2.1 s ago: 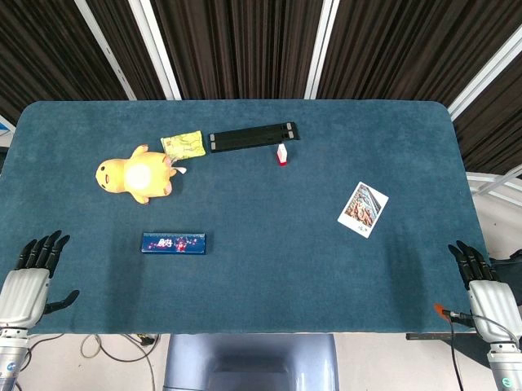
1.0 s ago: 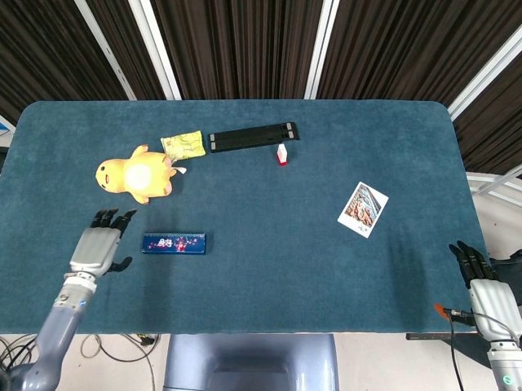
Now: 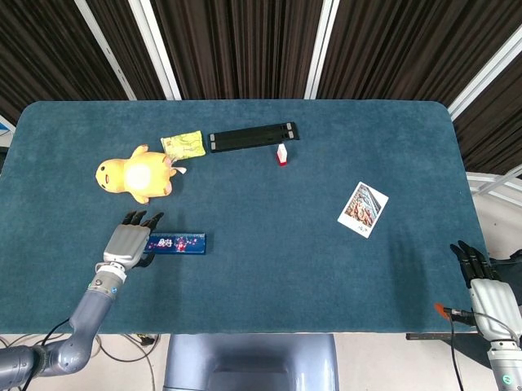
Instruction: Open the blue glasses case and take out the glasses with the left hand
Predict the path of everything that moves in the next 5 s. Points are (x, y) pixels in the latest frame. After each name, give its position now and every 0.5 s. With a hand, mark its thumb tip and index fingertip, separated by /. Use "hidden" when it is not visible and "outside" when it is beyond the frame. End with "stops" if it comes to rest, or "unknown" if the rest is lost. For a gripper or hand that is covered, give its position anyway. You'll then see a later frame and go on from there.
blue glasses case: (174, 244) (174, 244) (175, 240) (175, 235) (175, 231) (175, 227) (175, 234) (174, 245) (182, 254) stops
wire-frame glasses: hidden hidden hidden (174, 240) (174, 240) (174, 240) (177, 245) (182, 253) (192, 258) stops
left robot hand: (153, 253)/(162, 213) (153, 253)/(162, 213) (153, 248)/(163, 211) (156, 235)/(163, 201) (155, 240)/(161, 199) (147, 255)/(156, 218) (150, 270)/(161, 238) (161, 285)/(172, 256) (182, 281)/(197, 244) (195, 258)/(210, 230) (203, 256)/(221, 231)

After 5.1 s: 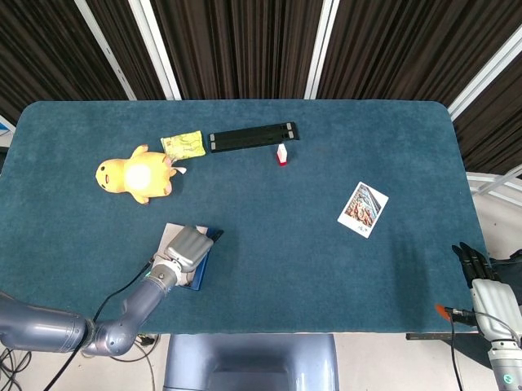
blue glasses case: (184, 256) (177, 259) (165, 280) (170, 293) (170, 293) (170, 293) (170, 293) (170, 293) (169, 290) (166, 283) (155, 261)
wire-frame glasses: (194, 258) (190, 261) (177, 271) (177, 278) (177, 278) (177, 278) (177, 278) (177, 278) (175, 274) (172, 268) (157, 247)
left robot hand: (205, 257)/(223, 231) (195, 253)/(206, 232) (161, 260)/(171, 239) (148, 273)/(158, 252) (155, 272)/(164, 250) (171, 275)/(178, 255) (173, 273)/(179, 258) (173, 273)/(180, 260) (172, 270)/(178, 257) (170, 264)/(175, 252) (154, 244)/(158, 231)

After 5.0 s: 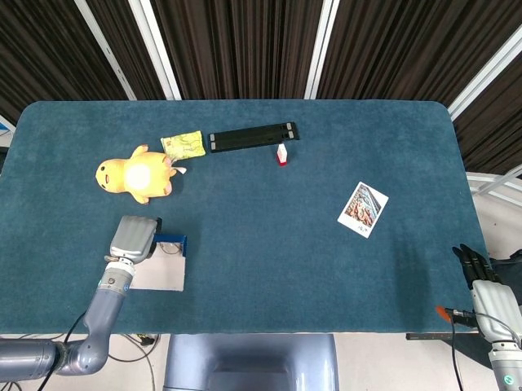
blue glasses case: (155, 261) (150, 256) (151, 252) (150, 250) (148, 248) stops
wire-frame glasses: (157, 247) (152, 242) (153, 239) (152, 258) (150, 275) (150, 275) (150, 275) (150, 275) (150, 273) (153, 271) (164, 268)
left robot hand: (154, 244)/(158, 231) (150, 239)/(153, 226) (150, 236)/(152, 223) (148, 235)/(149, 222) (146, 233)/(146, 221) (141, 240)/(144, 213) (139, 262)/(142, 247) (143, 272)/(146, 260) (148, 274)/(149, 265) (151, 271)/(153, 264) (162, 267)/(164, 260)

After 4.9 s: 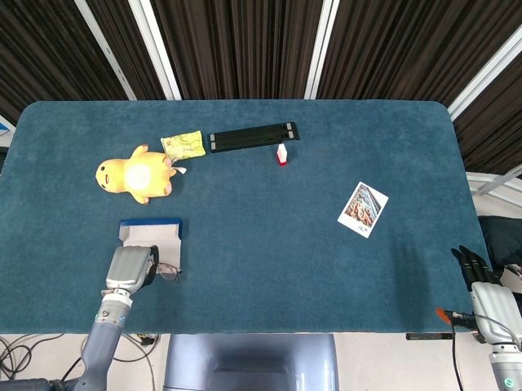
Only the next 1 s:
wire-frame glasses: (157, 269) (195, 264) (215, 266)
left robot hand: (154, 268)/(156, 261) (193, 262)/(195, 256) (209, 265)/(211, 246)

